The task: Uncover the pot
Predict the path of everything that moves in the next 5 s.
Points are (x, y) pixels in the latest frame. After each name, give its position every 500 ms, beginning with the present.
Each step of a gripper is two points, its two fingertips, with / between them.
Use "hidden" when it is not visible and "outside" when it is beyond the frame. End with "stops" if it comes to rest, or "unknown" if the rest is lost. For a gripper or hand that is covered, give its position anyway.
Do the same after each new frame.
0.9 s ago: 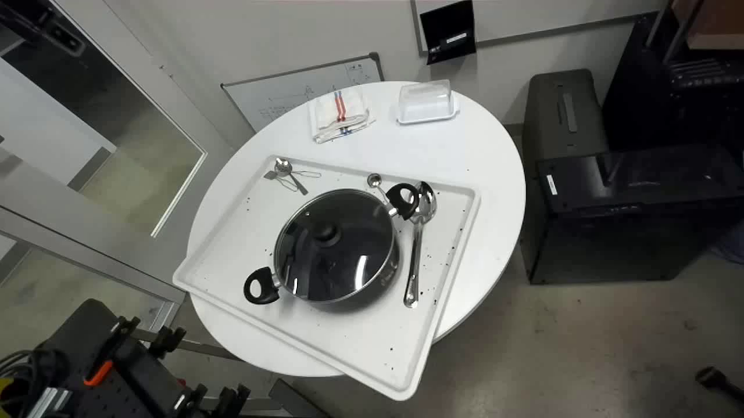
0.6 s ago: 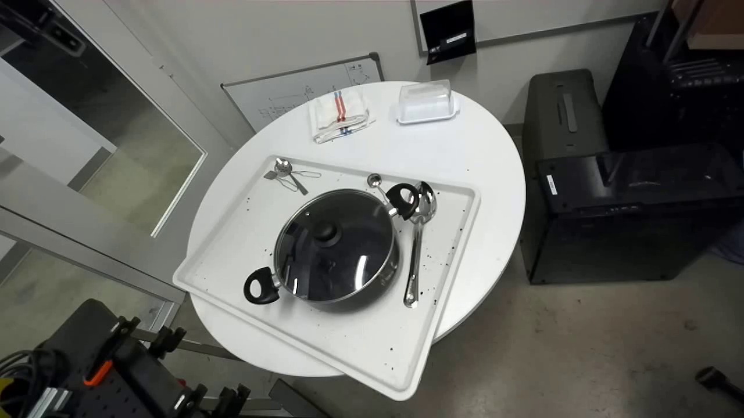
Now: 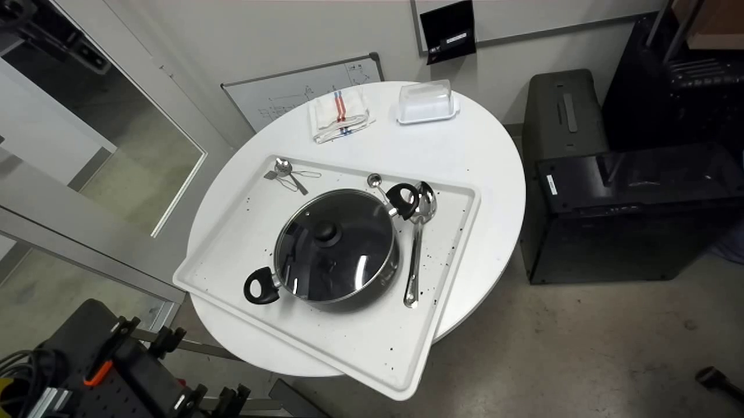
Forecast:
glass pot lid with black knob: (332, 244) (332, 244) (332, 244) (332, 244) (332, 244) (332, 244) (332, 244) (332, 242) (332, 242) (326, 234) (311, 225)
gripper: (108, 68)/(73, 58) (179, 120)/(153, 108) (236, 171)/(214, 153) (281, 208)/(262, 184) (312, 233)/(295, 206) (330, 245)/(313, 218) (338, 245)/(321, 218) (336, 238)/(326, 223) (336, 237)/(327, 223) (331, 228)/(322, 214) (314, 216)/(304, 204)

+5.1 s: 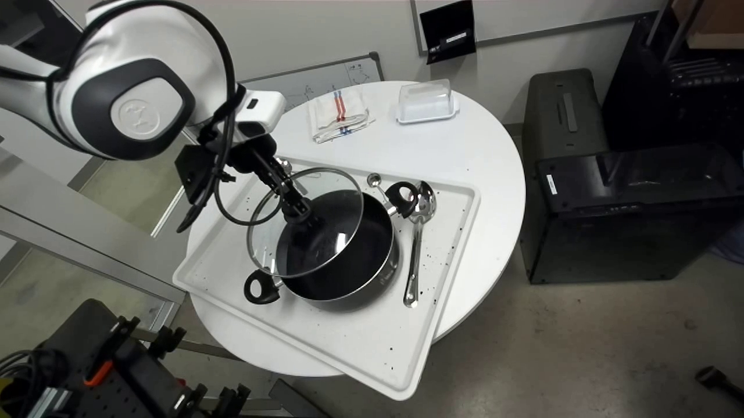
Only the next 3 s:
glass pot lid with black knob: (305, 222) (267, 210) (237, 207) (250, 214) (266, 229) stops
gripper: (307, 213)/(297, 202) (268, 198)/(257, 194) (237, 194)/(226, 193) (249, 203)/(238, 201) (267, 219)/(257, 215) (271, 221)/(260, 218) (273, 221)/(254, 214)

